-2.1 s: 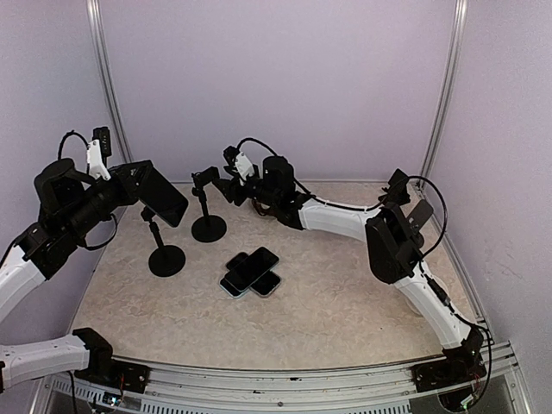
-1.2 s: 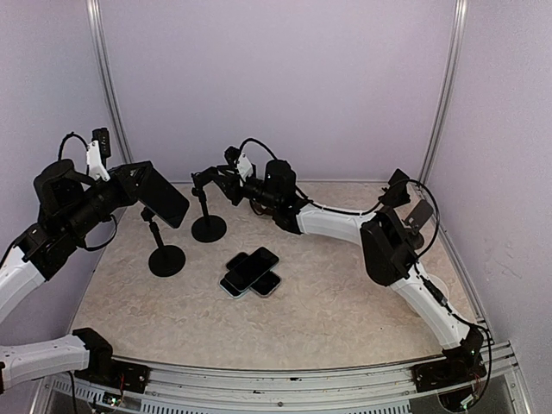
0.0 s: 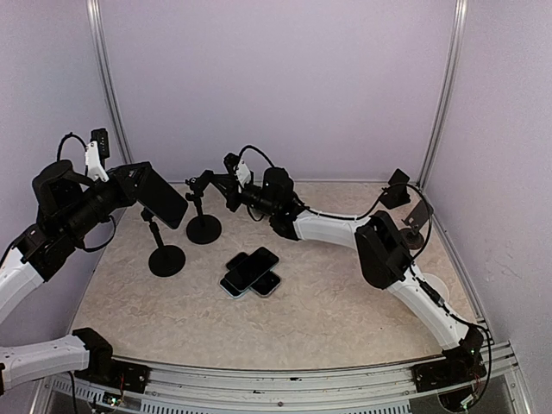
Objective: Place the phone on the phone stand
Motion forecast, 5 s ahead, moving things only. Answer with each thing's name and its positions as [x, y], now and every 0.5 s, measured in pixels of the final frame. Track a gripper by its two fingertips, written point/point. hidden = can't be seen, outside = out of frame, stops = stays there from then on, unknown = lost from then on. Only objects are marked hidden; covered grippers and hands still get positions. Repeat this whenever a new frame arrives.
black smartphone: [161, 198] [160, 197] [160, 196] [193, 189] [226, 183] [254, 183] [262, 186] [263, 187] [260, 187] [253, 191] [246, 195]
black clamp phone stand with round base: [202, 210] [218, 204] [234, 198] [271, 201] [303, 210] [309, 239] [305, 253] [312, 259] stops
left gripper: [148, 171]/[151, 164] [148, 170]/[151, 163] [147, 169]/[150, 162] [184, 160]/[186, 153] [220, 152]/[222, 145] [250, 151]/[251, 144] [257, 152]/[259, 145] [259, 152]/[260, 145] [254, 152]/[256, 144] [248, 156]/[250, 149] [243, 161]/[245, 154]
right gripper: [210, 179]/[212, 174] [224, 173]/[225, 167] [239, 167]/[238, 160] [278, 169]/[278, 161] [314, 176]/[313, 167] [321, 204]/[320, 196] [318, 219]/[318, 211] [314, 227]/[315, 216] [341, 211]/[363, 194] [328, 244]/[344, 216] [333, 248]/[338, 215]

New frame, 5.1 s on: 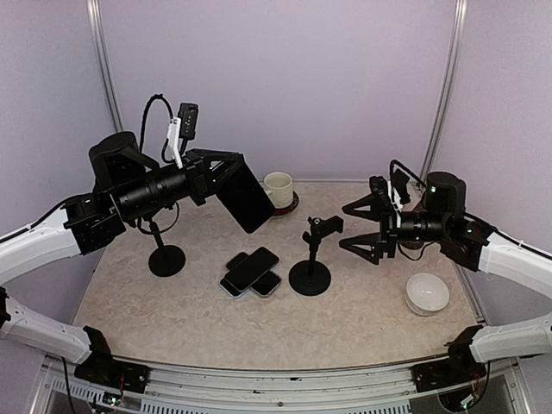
black smartphone: [244, 197] [248, 211] [249, 217] [250, 221] [250, 224] [251, 226] [252, 227] [269, 216] [295, 217] [304, 221] [312, 226]
left gripper: [241, 162]/[243, 155] [248, 174]/[250, 167] [251, 181]/[252, 174] [253, 186]/[254, 180] [255, 188]/[255, 182] [256, 191]/[256, 185] [258, 191]/[258, 185] [277, 182]/[278, 175] [307, 185]/[308, 178] [317, 191]/[318, 184] [324, 196]/[326, 190]
right gripper: [340, 243]/[342, 209] [348, 232]/[343, 208] [342, 233]/[336, 215] [337, 235]/[331, 221] [334, 239]/[329, 225] [331, 243]/[327, 229] [328, 246]/[325, 230] [333, 257]/[338, 234] [338, 253]/[339, 233] [339, 251]/[339, 233] [340, 249]/[339, 234]

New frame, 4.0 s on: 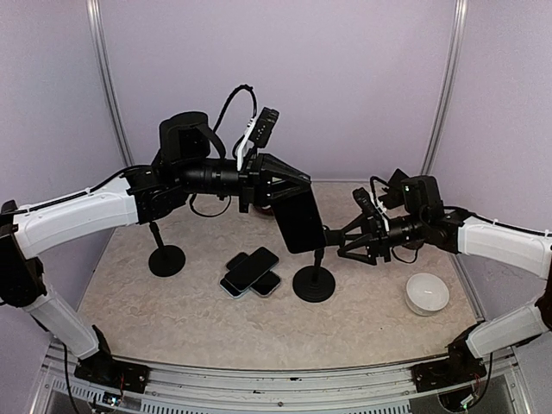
black smartphone: [298, 217] [305, 222] [312, 226] [320, 230] [323, 236] [326, 243] [324, 244] [321, 244] [320, 241] [320, 238] [323, 247]
left gripper: [310, 185]/[310, 179] [317, 191]/[319, 184] [325, 197]/[327, 190] [333, 203]/[335, 196] [336, 209]/[339, 202] [339, 215]/[343, 209] [338, 217]/[342, 211] [336, 218]/[340, 212] [332, 216]/[335, 210] [328, 213]/[330, 207] [332, 222]/[334, 216]

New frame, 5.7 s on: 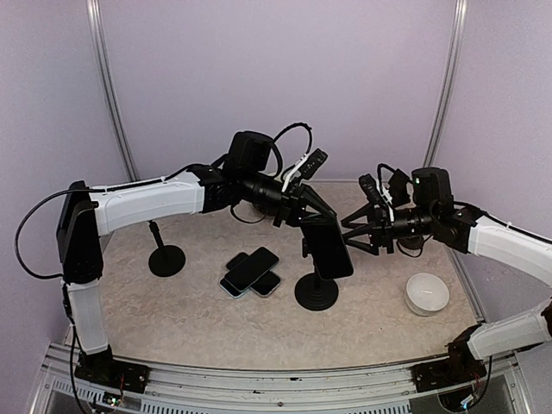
black smartphone: [326, 248] [326, 235] [326, 222] [325, 213] [320, 207] [315, 209] [314, 211] [312, 207] stops
left gripper: [333, 220]/[336, 215] [332, 205]/[335, 200] [331, 191]/[334, 185] [329, 183]/[332, 173] [326, 173]/[331, 161] [328, 171]/[332, 159] [328, 175]/[332, 162] [327, 180]/[331, 169] [324, 179]/[327, 168] stops
right gripper: [342, 238]/[342, 223] [340, 240]/[341, 220] [337, 240]/[339, 218] [324, 229]/[329, 220] [313, 224]/[319, 219] [308, 226]/[314, 221] [306, 227]/[313, 222] [302, 222]/[310, 217] stops

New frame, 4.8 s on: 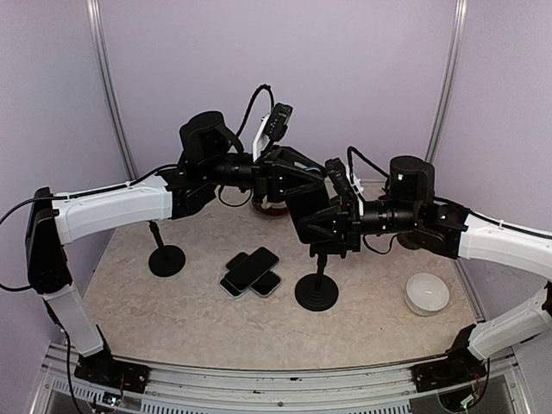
black smartphone: [310, 206] [310, 208] [310, 211] [305, 230] [298, 232] [296, 236] [297, 236] [314, 242] [313, 248] [312, 252] [320, 256]
black clamp phone stand with round base: [320, 273] [320, 273] [320, 273] [320, 273] [320, 273] [320, 273] [319, 273] [318, 273] [312, 276] [308, 278] [308, 278]
left gripper: [323, 181]/[326, 172] [324, 180]/[327, 173] [324, 179]/[326, 174] [321, 199]/[324, 192] [316, 203]/[318, 196] [313, 206]/[316, 200] [314, 206]/[317, 199] [329, 212]/[334, 205] [328, 219]/[333, 212] [327, 223]/[333, 216] [336, 230]/[341, 223]
right gripper: [299, 222]/[307, 216] [301, 224]/[309, 219] [300, 225]/[310, 214] [329, 232]/[334, 202] [329, 247]/[337, 229] [336, 254]/[341, 239] [334, 254]/[338, 243] [332, 252]/[333, 240] [329, 254]/[329, 242] stops

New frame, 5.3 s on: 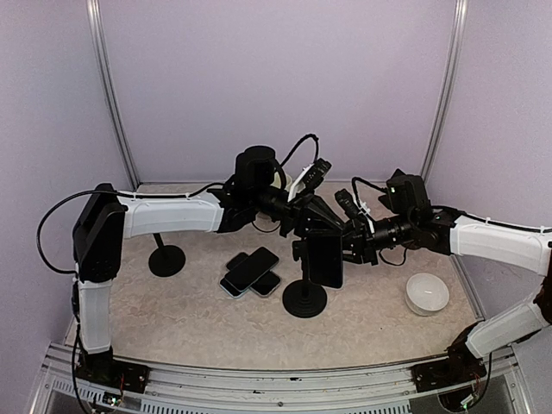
black clamp phone stand with round base: [308, 278] [308, 277] [308, 277] [308, 277] [309, 277] [311, 276] [312, 275] [316, 273] [322, 272] stops
left gripper: [341, 233]/[345, 227] [335, 230]/[339, 223] [331, 230]/[334, 223] [332, 237]/[335, 230] [332, 241]/[336, 235] [331, 241]/[335, 235] [331, 241]/[335, 235] [332, 238]/[334, 232] [331, 232]/[334, 226] [333, 227]/[335, 222] [334, 221]/[337, 216]
right gripper: [327, 256]/[327, 243] [327, 256]/[327, 243] [328, 255]/[328, 242] [328, 255]/[328, 242] [328, 255]/[329, 241] [329, 253]/[330, 239] [331, 252]/[331, 238] [334, 249]/[334, 235] [338, 245]/[338, 232] stops

